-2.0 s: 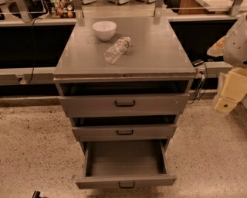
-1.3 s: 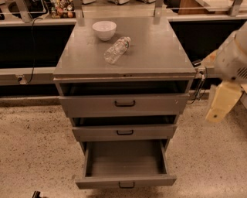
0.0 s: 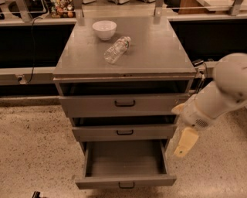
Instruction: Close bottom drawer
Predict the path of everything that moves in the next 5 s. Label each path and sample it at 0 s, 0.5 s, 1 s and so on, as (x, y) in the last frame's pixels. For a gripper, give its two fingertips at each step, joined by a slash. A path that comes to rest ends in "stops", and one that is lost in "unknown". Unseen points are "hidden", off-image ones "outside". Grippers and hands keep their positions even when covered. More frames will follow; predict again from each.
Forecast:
robot gripper with yellow fingers: (172, 111)/(177, 155) (163, 127)/(162, 173) (162, 126)/(157, 172) (150, 141)/(146, 182) (137, 157)/(133, 196) (134, 156)/(130, 195) (129, 158)/(125, 195) (131, 161)/(127, 196) (132, 164)/(129, 196) (135, 171)/(132, 194) (140, 181)/(139, 186)

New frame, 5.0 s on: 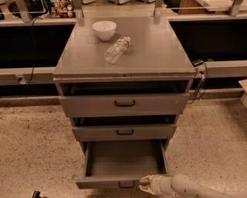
grey bottom drawer with black handle: (126, 166) (126, 166) (126, 166) (126, 165) (126, 164) (125, 162) (125, 160) (125, 157) (125, 152) stops
robot gripper with yellow fingers: (140, 181)/(139, 186) (139, 183)/(139, 184) (141, 183)/(141, 185) (142, 183)/(142, 185) (142, 182)/(142, 184) (141, 181)/(141, 183) (141, 177)/(141, 179) (141, 175)/(141, 177) (140, 169)/(140, 171) (136, 165)/(136, 167) (134, 161)/(134, 163)

